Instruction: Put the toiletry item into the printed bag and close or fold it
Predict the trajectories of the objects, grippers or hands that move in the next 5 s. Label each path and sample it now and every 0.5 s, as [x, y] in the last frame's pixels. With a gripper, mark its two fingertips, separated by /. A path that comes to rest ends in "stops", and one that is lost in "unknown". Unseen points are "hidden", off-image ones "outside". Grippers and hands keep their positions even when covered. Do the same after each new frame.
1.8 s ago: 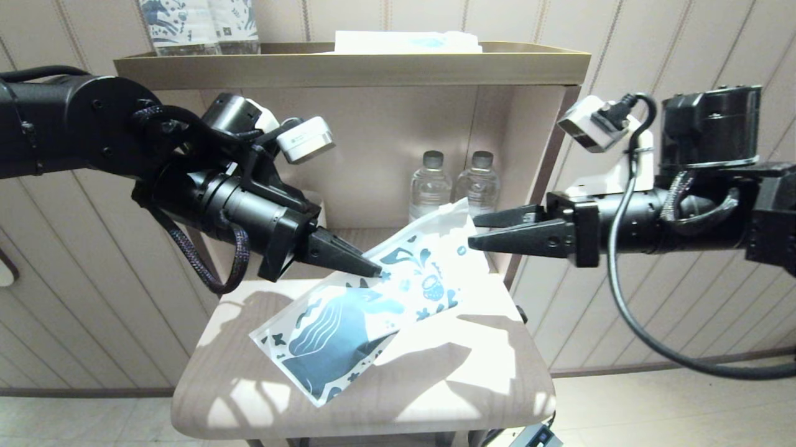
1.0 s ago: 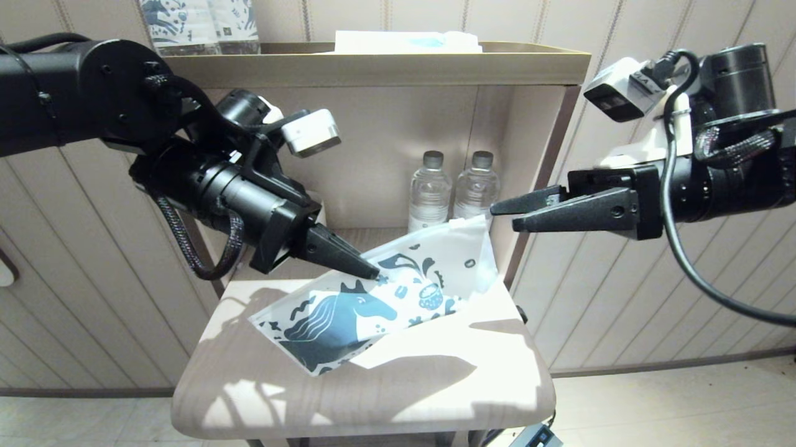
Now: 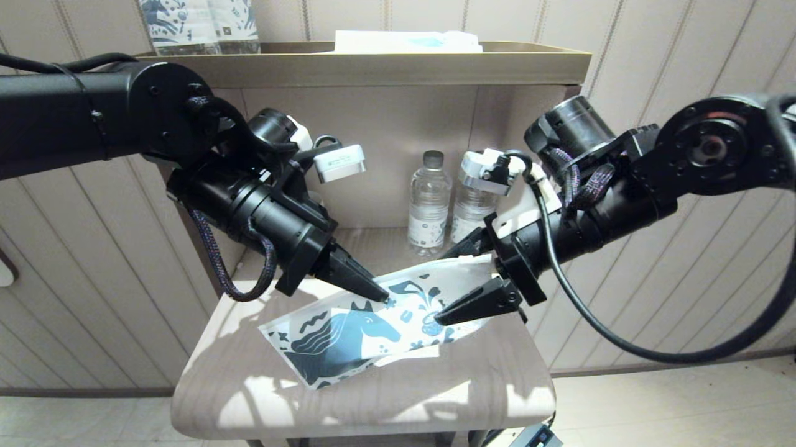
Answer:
white zip pouch with blue horse print: [379, 320] [377, 323] [376, 325] [376, 325] [374, 324] [371, 321] [368, 319] [354, 325] [338, 332] stops
robot's left gripper: [385, 299]/[385, 300] [384, 299]/[384, 300] [384, 299]/[385, 300] [384, 299]/[384, 300] [384, 299]/[384, 300] [384, 299]/[385, 300] [388, 297]/[388, 302] [390, 271]/[391, 298] [401, 241]/[405, 275] [418, 230]/[427, 266] [418, 231]/[428, 267]
robot's right gripper: [437, 323]/[437, 265] [428, 328]/[429, 270] [424, 327]/[425, 269] [423, 327]/[425, 269] [423, 323]/[424, 273] [421, 294]/[422, 291] [421, 295]/[421, 293] [414, 302]/[414, 300] [394, 304]/[394, 302] stops

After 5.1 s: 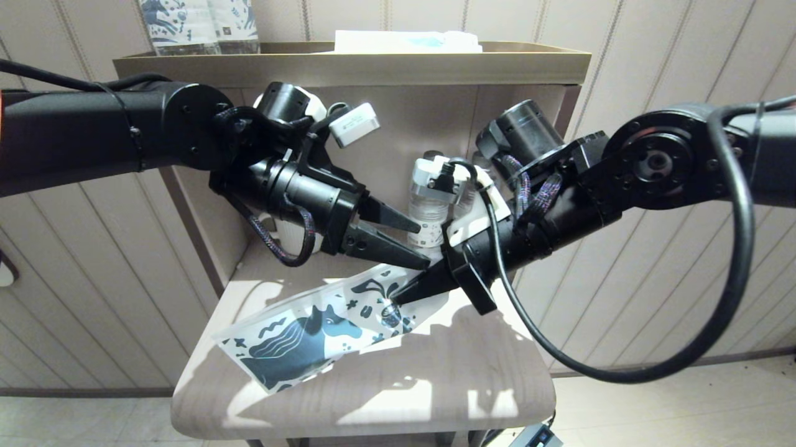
white zip pouch with blue horse print: [338, 325] [338, 323] [336, 317] [337, 309] [341, 309] [340, 310] [335, 311] [328, 311] stops
robot's left gripper: [418, 231]/[428, 266] [420, 234]/[426, 259] [424, 247]/[424, 248] [419, 252]/[419, 253] [406, 253]/[406, 254] [404, 246]/[405, 258] [401, 227]/[406, 252] [404, 236]/[411, 266] [402, 243]/[409, 276] [407, 242]/[413, 275] [406, 250]/[411, 278]
robot's right gripper: [392, 301]/[392, 299] [391, 299]/[391, 297] [389, 298]/[390, 296] [390, 293]/[390, 291] [392, 294]/[392, 293] [393, 293]/[393, 291] [385, 297]/[386, 295] [374, 298]/[375, 296] stops

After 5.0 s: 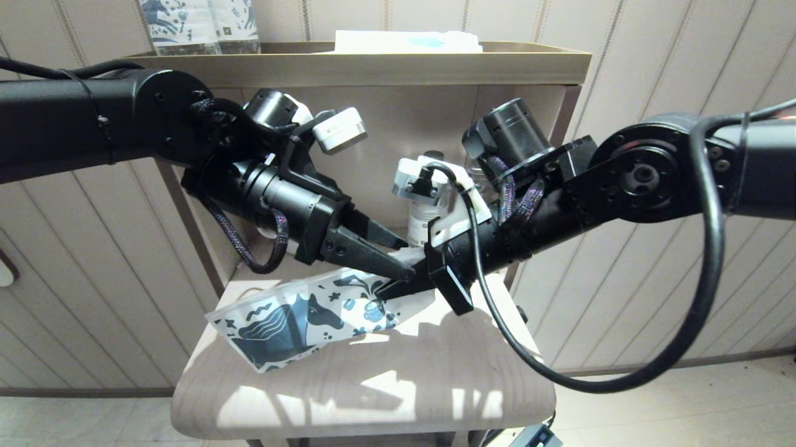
white zip pouch with blue horse print: [325, 310] [325, 314] [330, 322] [348, 312] [357, 308] [363, 307] [375, 306] [378, 300] [391, 266] [383, 270] [385, 261]
robot's left gripper: [406, 250]/[411, 278] [410, 263]/[411, 264] [410, 267]/[410, 268] [408, 276]/[408, 277] [403, 284]/[403, 285] [399, 289]/[399, 290] [398, 288]/[398, 289] [390, 285]/[391, 286] [350, 259]/[351, 260] [346, 257]/[353, 269] [341, 230]/[351, 251]
robot's right gripper: [377, 296]/[377, 293] [377, 292]/[377, 290] [380, 287]/[381, 285] [391, 281]/[392, 279] [398, 280]/[399, 278] [402, 279]/[402, 277] [411, 281]/[411, 279] [418, 271]/[418, 269] [430, 245]/[431, 244] [426, 248]/[427, 246] [436, 234]/[437, 233]

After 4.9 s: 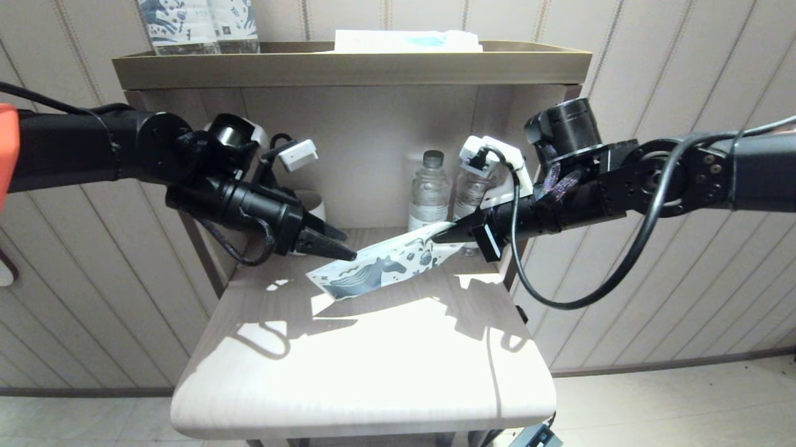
robot's left gripper: [344, 238]/[353, 257] [327, 232]/[336, 258] [263, 273]/[272, 314] [198, 328]/[206, 401] [96, 395]/outside outside outside outside outside outside outside
robot's right gripper: [433, 238]/[434, 237] [432, 240]/[432, 239] [425, 239]/[426, 238] [413, 245]/[429, 224] [460, 236]/[471, 219] [675, 323]/[676, 321] outside outside outside outside outside

